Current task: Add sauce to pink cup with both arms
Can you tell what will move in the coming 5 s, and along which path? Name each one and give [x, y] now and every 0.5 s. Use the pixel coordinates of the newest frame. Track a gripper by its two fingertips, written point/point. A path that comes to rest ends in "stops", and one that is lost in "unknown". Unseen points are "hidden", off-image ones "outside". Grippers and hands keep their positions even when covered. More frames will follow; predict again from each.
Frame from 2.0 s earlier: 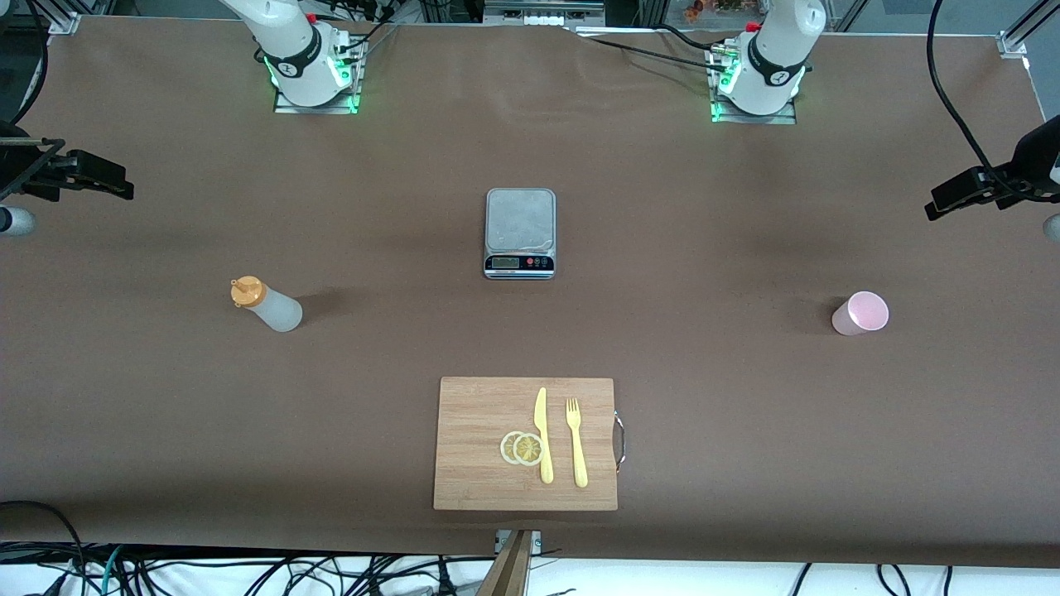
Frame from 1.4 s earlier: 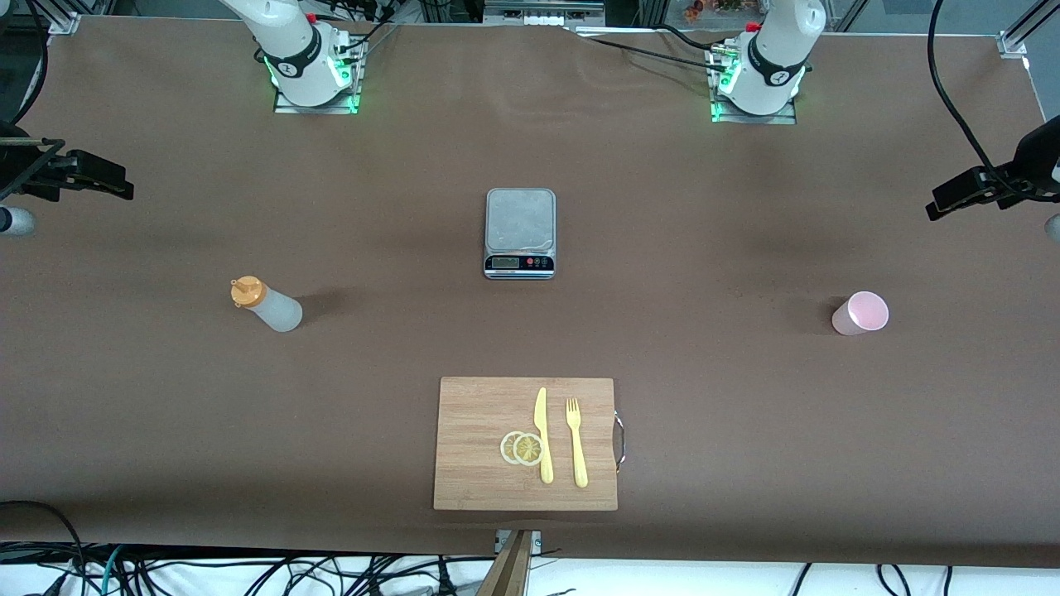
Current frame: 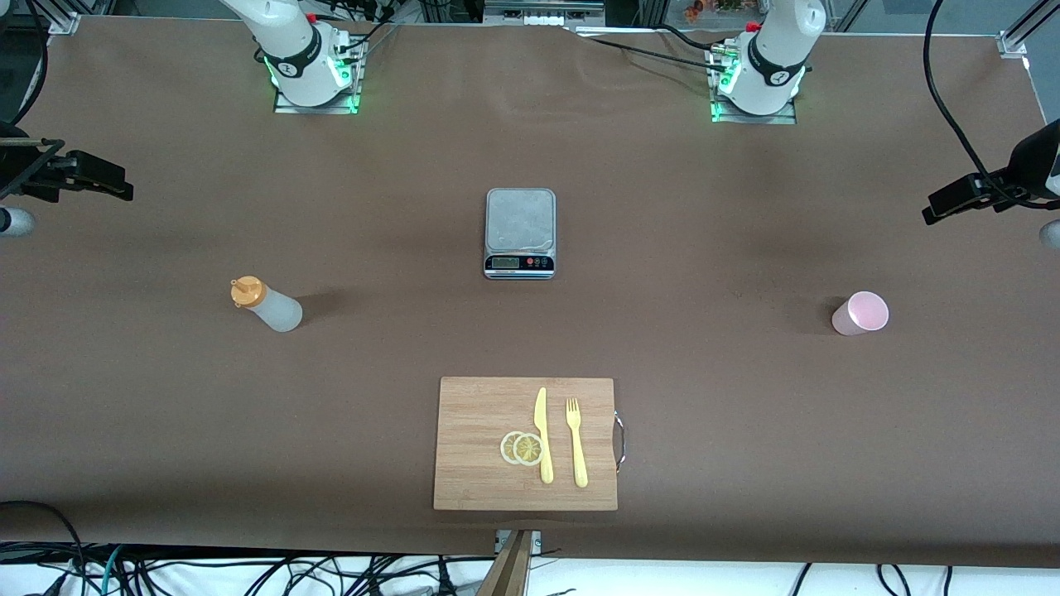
robot's left gripper: [928, 217]/[991, 205] [926, 218]/[989, 206] [924, 220]/[987, 208] [920, 226]/[982, 214] [894, 260]/[952, 249] [846, 294]/[897, 285] [822, 308]/[867, 299] [817, 323]/[860, 313] [824, 321]/[851, 316] [839, 317]/[841, 317] [781, 297]/[783, 297]

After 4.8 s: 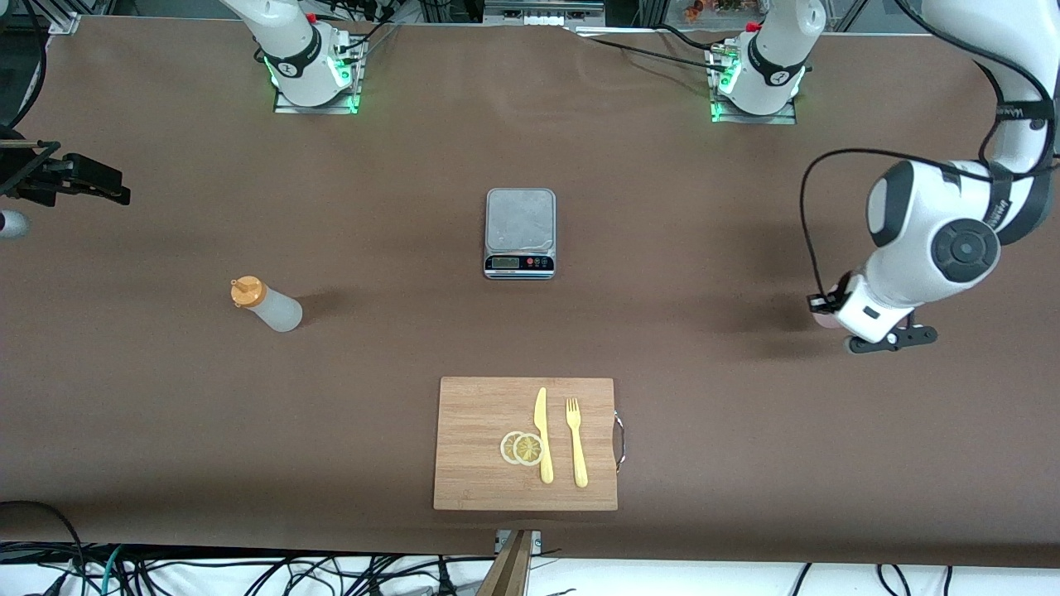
pink cup: [841, 308] hidden hidden [540, 202] hidden hidden hidden hidden [522, 214] stops
robot's left gripper: [824, 308]/[825, 308] [675, 260]/[676, 260] [580, 238]/[581, 238] [526, 210]/[528, 209] [508, 215]/[510, 214] [502, 222]/[513, 216] [491, 230]/[530, 209] [516, 233]/[564, 210] [710, 327]/[762, 300] [842, 356]/[896, 332] [866, 331]/[922, 310]
robot's right gripper: [55, 199]/[124, 198] [56, 199]/[125, 198] [55, 199]/[125, 198] [54, 199]/[123, 198] [53, 199]/[122, 198] [51, 199]/[121, 198] [51, 199]/[120, 198] [52, 199]/[121, 198] [52, 199]/[121, 199] [70, 205]/[138, 203] [82, 213]/[148, 206]

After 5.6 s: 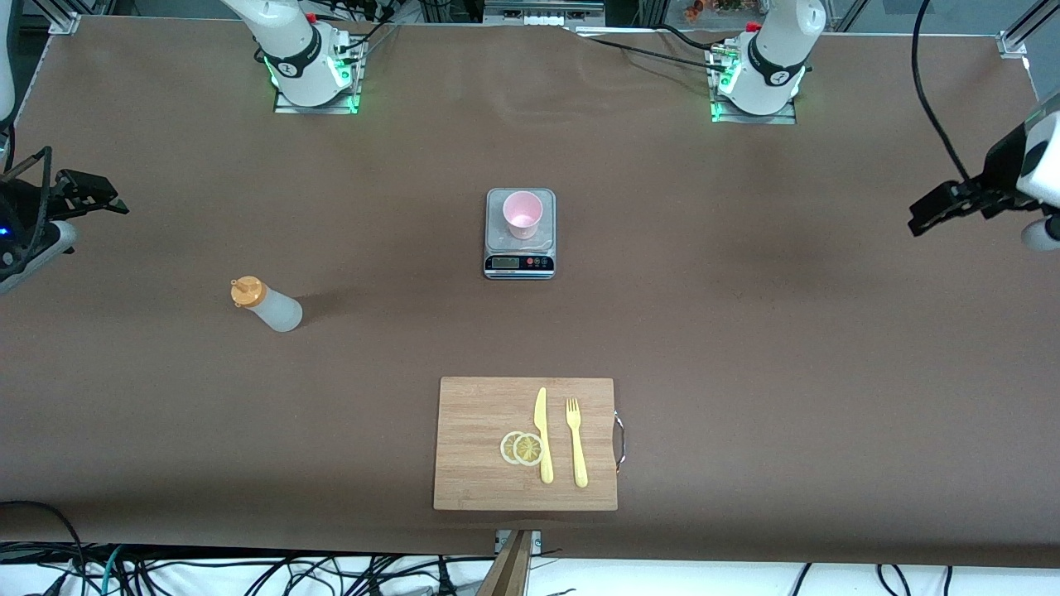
sauce bottle with orange cap: [268, 305] [268, 305] [268, 305] [268, 305] [268, 305] [268, 305] [268, 305] [268, 304] [267, 303] [274, 309] [290, 321]
robot's left gripper: [915, 228]/[980, 211] [920, 184]/[990, 176] [920, 185]/[990, 178] [910, 190]/[978, 185] [912, 193]/[979, 187] [910, 205]/[977, 199] stops
robot's right gripper: [71, 246]/[122, 209] [118, 271]/[142, 222] [153, 279]/[158, 228] [201, 292]/[202, 244] [216, 298]/[218, 253] [236, 302]/[237, 257] [246, 309]/[248, 265] [263, 318]/[266, 274] [283, 316]/[283, 280] [291, 315]/[291, 302] [313, 330]/[312, 318]

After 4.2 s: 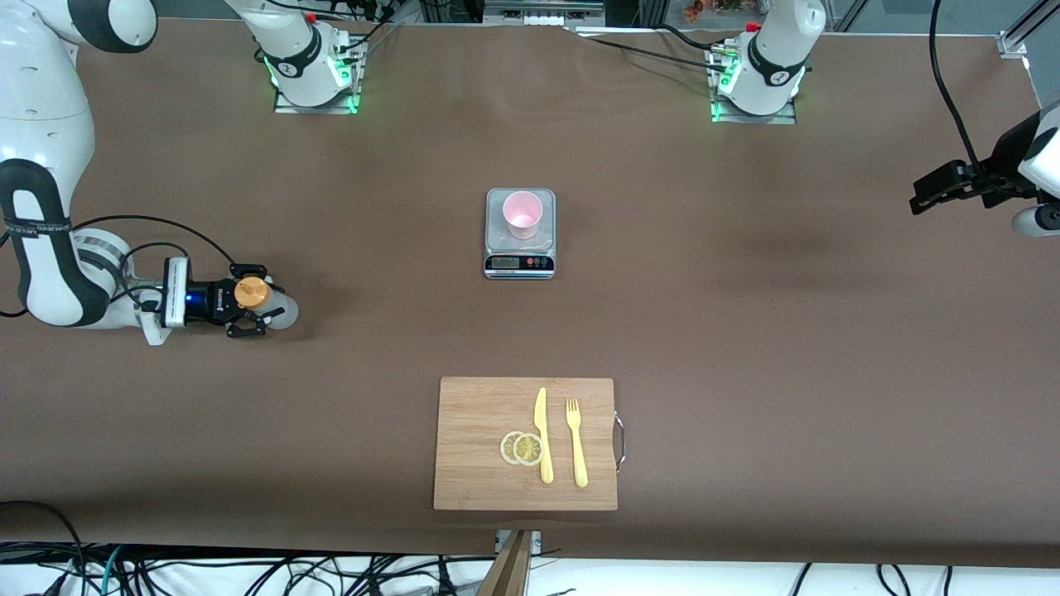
sauce bottle with orange cap: [267, 303] [282, 315] [303, 323] [342, 318] [380, 311] [409, 295] [434, 279] [454, 262] [463, 250] [466, 245] [467, 240]
robot's right gripper: [288, 311]/[288, 290] [299, 325]/[298, 312] [331, 331]/[330, 320] [355, 327]/[353, 315] [395, 320]/[392, 308] [431, 300]/[428, 289] [447, 289]/[443, 278] [461, 273]/[457, 262] [463, 260]/[459, 249] stops

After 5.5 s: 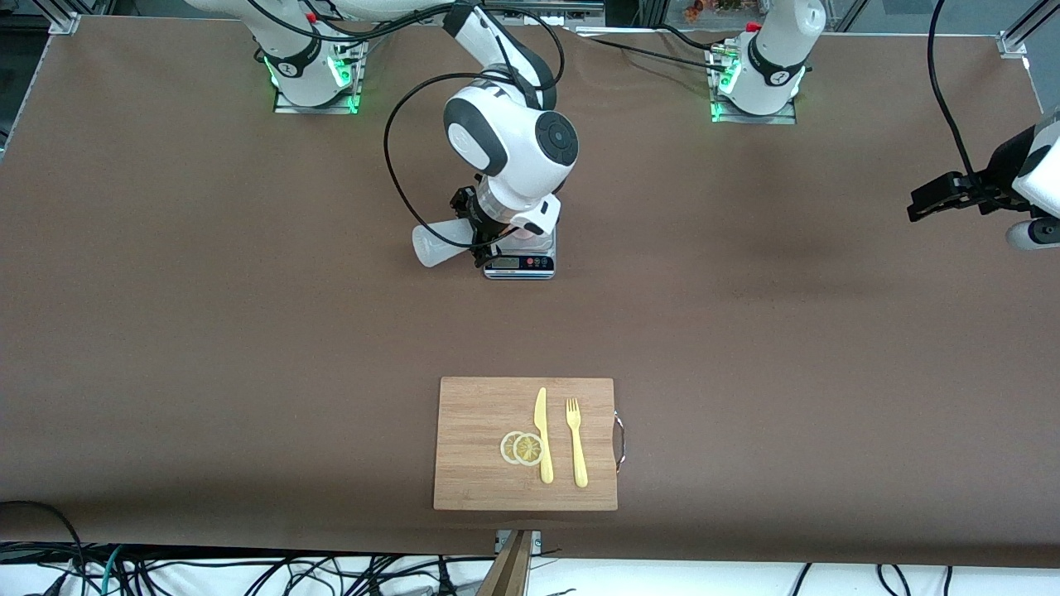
sauce bottle with orange cap: [467, 237] [470, 232] [472, 227] [470, 225] [468, 224] [454, 243] [439, 262] [410, 288] [364, 304] [321, 309] [301, 304]
robot's right gripper: [463, 249]/[458, 239] [465, 247]/[461, 237] [468, 241]/[464, 231] [465, 239]/[461, 229] [463, 238]/[459, 228] [462, 242]/[458, 232] [463, 258]/[458, 248] [425, 293]/[420, 283] [391, 315]/[387, 305] [344, 320]/[341, 309] [328, 304]/[327, 294]

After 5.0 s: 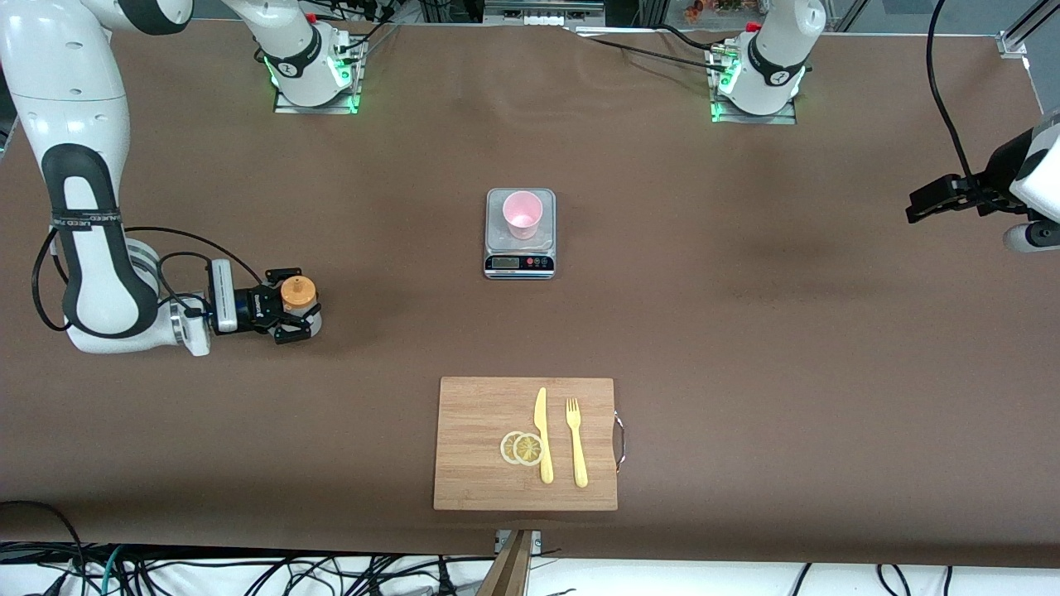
sauce bottle with orange cap: [301, 305] [295, 293] [295, 289] stops
robot's right gripper: [329, 305]/[327, 295] [320, 291]/[319, 281] [321, 282]/[320, 272] [319, 280]/[318, 270] [313, 297]/[310, 258] [286, 308]/[287, 265] [229, 323]/[236, 279] [195, 362]/[206, 312] [223, 403]/[235, 350] [234, 411]/[257, 362] [226, 380]/[269, 336]

